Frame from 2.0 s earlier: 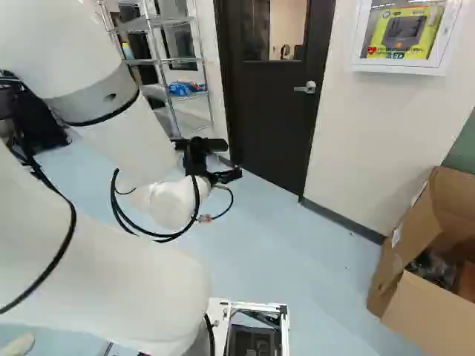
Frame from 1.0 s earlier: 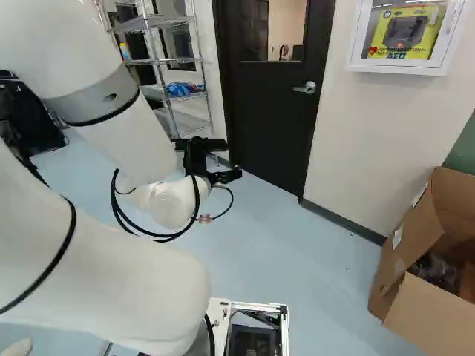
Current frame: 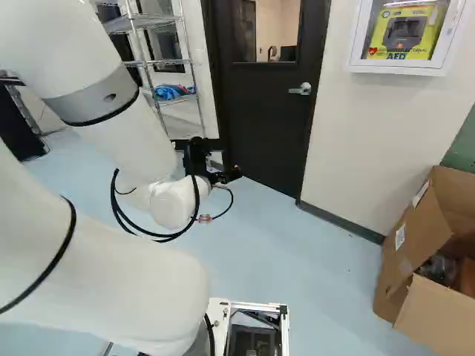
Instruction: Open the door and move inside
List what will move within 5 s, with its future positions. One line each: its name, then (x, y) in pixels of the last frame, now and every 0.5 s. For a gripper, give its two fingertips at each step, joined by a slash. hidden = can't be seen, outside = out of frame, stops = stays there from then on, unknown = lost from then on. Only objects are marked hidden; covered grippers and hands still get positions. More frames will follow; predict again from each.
black door with window and lever handle: (263, 89) (242, 90) (223, 92) (207, 94) (194, 95) (198, 97) (193, 99) (178, 102) (161, 105) (152, 109) (153, 112)

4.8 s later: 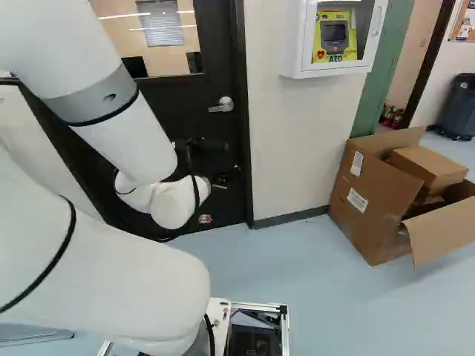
black two-finger gripper: (203, 168)/(238, 168) (203, 168)/(238, 168) (204, 167)/(238, 168) (206, 161)/(239, 162) (210, 148)/(242, 149) (213, 134)/(243, 135) (214, 120)/(242, 120) (212, 108)/(237, 108) (209, 101)/(233, 101) (206, 93)/(229, 94) (203, 94)/(225, 94)

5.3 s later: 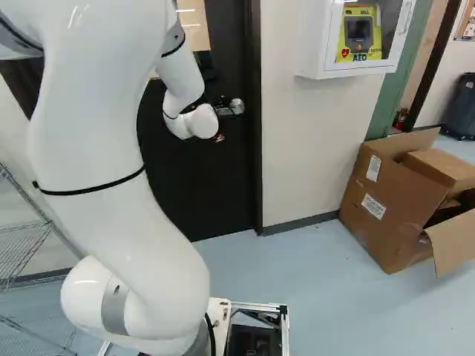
black two-finger gripper: (203, 96)/(224, 97) (203, 105)/(224, 105) (204, 111)/(224, 112) (206, 119)/(225, 120) (206, 125)/(225, 126) (207, 131)/(226, 131) (206, 129)/(225, 129) (207, 122)/(227, 123) (208, 115)/(229, 116) (210, 108)/(231, 108) (209, 102)/(230, 102)

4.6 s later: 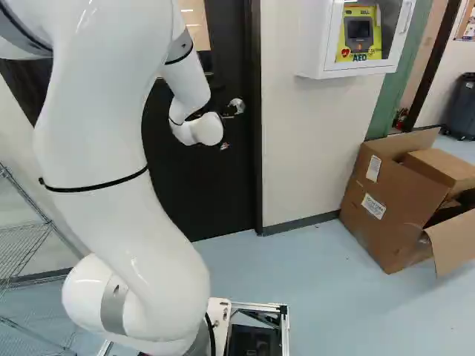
black two-finger gripper: (210, 106)/(232, 107) (209, 100)/(230, 101) (208, 99)/(228, 100) (208, 105)/(228, 106) (209, 111)/(228, 112) (211, 119)/(229, 120) (212, 124)/(229, 125) (212, 125)/(229, 126) (211, 126)/(228, 126) (210, 125)/(226, 125) (209, 123)/(225, 124)

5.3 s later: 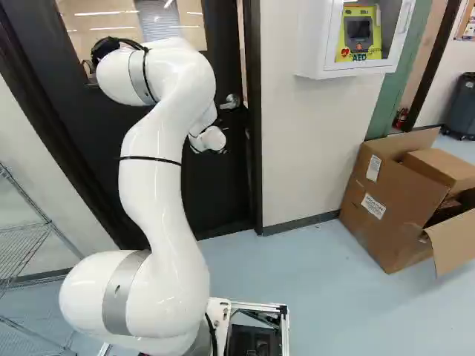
black two-finger gripper: (209, 122)/(224, 123) (209, 122)/(224, 123) (207, 122)/(222, 123) (201, 123)/(217, 124) (193, 123)/(209, 124) (184, 124)/(201, 125) (177, 125)/(194, 126) (174, 125)/(190, 126) stops

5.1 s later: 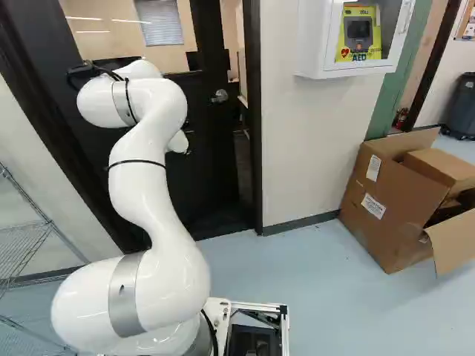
black two-finger gripper: (175, 125)/(189, 125) (174, 125)/(188, 125) (171, 125)/(186, 126) (171, 126)/(187, 127) (173, 127)/(190, 128) (176, 129)/(194, 130) (178, 132)/(198, 132) (181, 134)/(202, 135) (184, 139)/(208, 140) (189, 145)/(216, 146) (193, 148)/(221, 149)

